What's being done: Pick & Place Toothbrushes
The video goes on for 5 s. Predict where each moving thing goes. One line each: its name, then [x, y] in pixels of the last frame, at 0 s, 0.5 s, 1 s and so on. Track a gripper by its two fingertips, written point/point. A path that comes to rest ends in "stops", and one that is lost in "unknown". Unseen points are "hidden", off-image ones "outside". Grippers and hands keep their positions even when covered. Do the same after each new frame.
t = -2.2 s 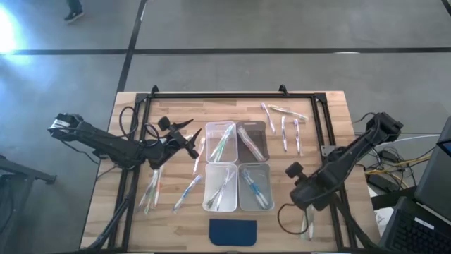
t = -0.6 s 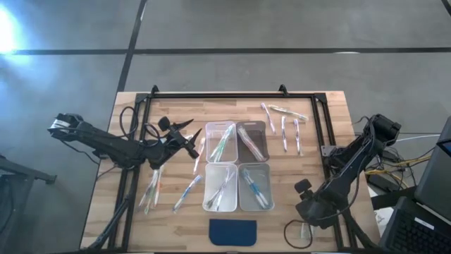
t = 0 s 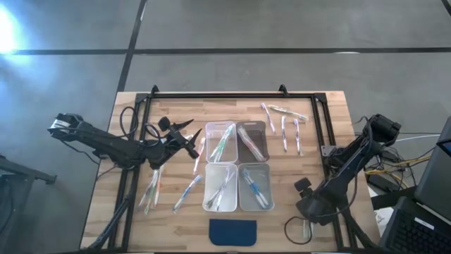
green wrapped toothbrush: [306, 218] [298, 209] [290, 203] [290, 204] [290, 206] [286, 214] [275, 208] [258, 191] [251, 175] stops
robot's left gripper: [193, 119]/[201, 128] [193, 119]/[201, 128] [193, 120]/[201, 128] [193, 120]/[201, 128] [193, 120]/[201, 128] [193, 120]/[201, 128] [197, 123]/[204, 133] [211, 144]/[213, 155] [226, 153]/[228, 166] [247, 162]/[247, 175] [254, 164]/[254, 178]
robot's right gripper: [309, 210]/[305, 203] [298, 201]/[295, 196] [295, 201]/[294, 200] [297, 203]/[295, 198] [296, 201]/[296, 200] [294, 214]/[293, 213] [281, 203]/[281, 203] [259, 186]/[259, 186] [252, 172]/[252, 172] stops

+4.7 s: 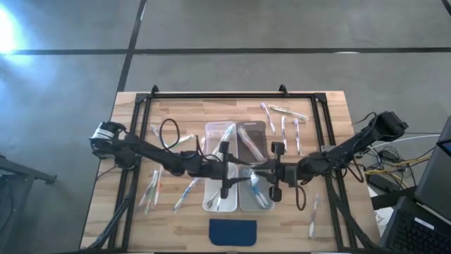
green wrapped toothbrush: [253, 174] [254, 174] [254, 174] [254, 174] [254, 174] [254, 174] [249, 160] [229, 125] [219, 110] [224, 111] [221, 126]
robot's left gripper: [251, 164]/[251, 177] [255, 164]/[255, 177] [257, 167]/[257, 174] [257, 169]/[257, 170] [257, 168]/[257, 170] [256, 169]/[256, 171] [252, 158]/[252, 160] [222, 131]/[222, 132] [214, 127]/[215, 128] [214, 127]/[215, 128] [211, 142]/[212, 143]
robot's right gripper: [251, 170]/[251, 169] [252, 171]/[252, 170] [252, 171]/[252, 170] [252, 171]/[252, 170] [251, 172]/[251, 170] [251, 176]/[251, 166] [257, 159]/[260, 145] [279, 133]/[287, 124] [290, 125]/[298, 119] stops

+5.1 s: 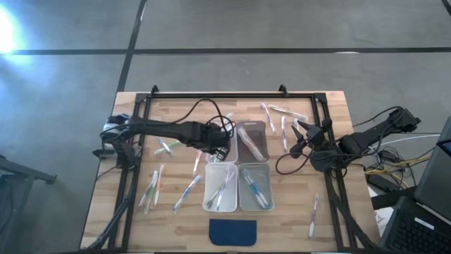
green wrapped toothbrush: [221, 130] [222, 135] [222, 137] [221, 140] stops
robot's left gripper: [212, 145]/[213, 146] [215, 150]/[216, 151] [214, 151]/[216, 152] [214, 155]/[215, 155] [214, 156]/[215, 157] [213, 155]/[217, 158] [219, 155]/[224, 159] [216, 151]/[221, 155] [223, 148]/[227, 153] [223, 155]/[227, 159] [220, 151]/[224, 154]

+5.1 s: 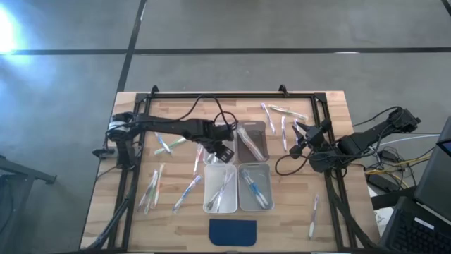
robot's left gripper: [218, 150]/[223, 153] [221, 146]/[225, 150] [215, 143]/[220, 147] [214, 147]/[219, 151] [215, 148]/[222, 154] [216, 148]/[221, 152] [220, 149]/[222, 150] [220, 149]/[222, 150] [215, 147]/[216, 149] [215, 146]/[216, 149] [203, 136]/[205, 145]

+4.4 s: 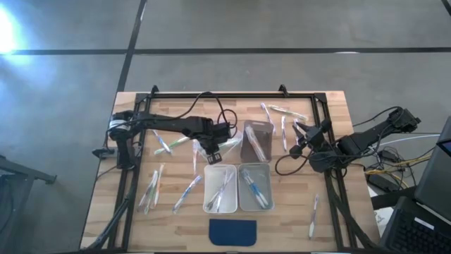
robot's left gripper: [214, 147]/[215, 149] [207, 139]/[208, 148] [215, 140]/[216, 148] [214, 143]/[216, 152] [214, 146]/[215, 151] [214, 149]/[215, 150] [218, 147]/[219, 147] [220, 143]/[220, 144] [219, 143]/[219, 143] [219, 141]/[219, 142] [218, 146]/[218, 146]

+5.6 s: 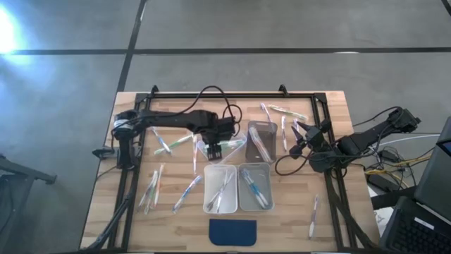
robot's left gripper: [215, 140]/[216, 149] [205, 125]/[207, 133] [196, 115]/[201, 123] [183, 121]/[188, 127] [184, 124]/[189, 130] [188, 130]/[193, 136] [187, 138]/[192, 144] [186, 139]/[191, 145] [186, 138]/[191, 144] [186, 138]/[191, 145] [190, 141]/[195, 148]
robot's right gripper: [292, 126]/[297, 122] [290, 126]/[291, 125] [285, 120]/[285, 120] [283, 126]/[283, 126] [275, 130]/[275, 130] [271, 130]/[271, 130] [273, 132]/[273, 132] [257, 128]/[257, 128] [236, 157]/[236, 157] [231, 154]/[231, 154] [230, 143]/[230, 143]

